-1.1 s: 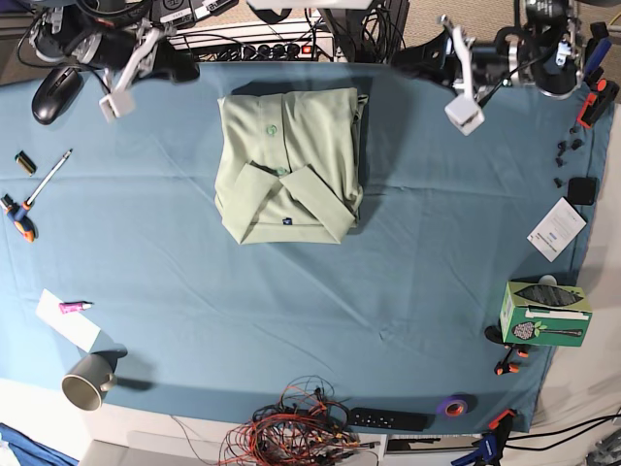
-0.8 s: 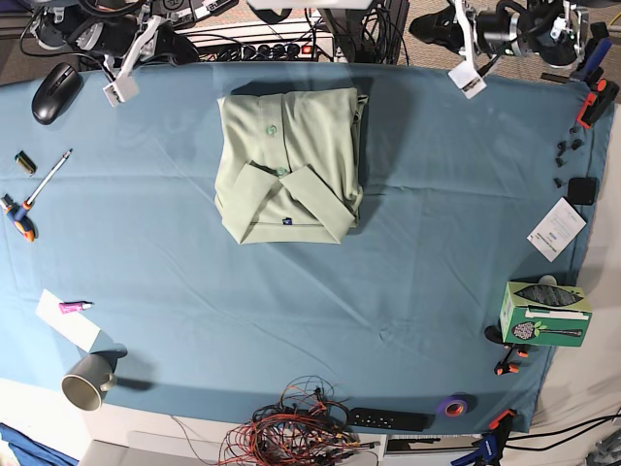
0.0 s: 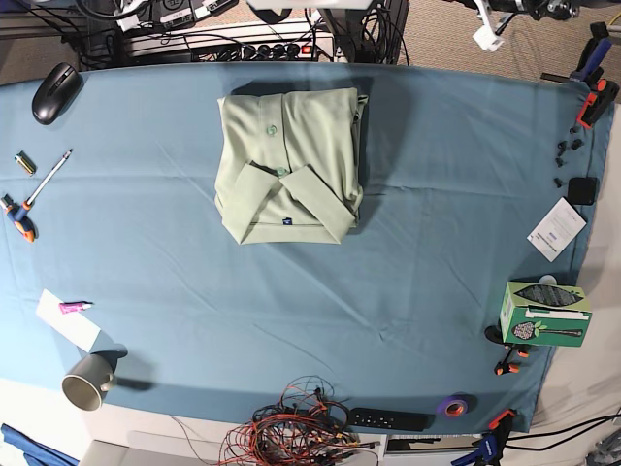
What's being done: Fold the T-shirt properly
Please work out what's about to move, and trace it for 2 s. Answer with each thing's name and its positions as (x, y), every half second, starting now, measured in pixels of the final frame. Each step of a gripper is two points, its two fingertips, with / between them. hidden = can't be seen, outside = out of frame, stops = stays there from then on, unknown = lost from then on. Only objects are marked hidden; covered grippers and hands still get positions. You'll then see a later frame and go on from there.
robot's left gripper: outside outside (488, 32)/(487, 32) (436, 39)/(435, 39) (412, 36)/(410, 36)
robot's right gripper: outside (190, 30)/(189, 30) (172, 43)/(171, 43) (175, 28)/(174, 28) (193, 23)/(193, 23)

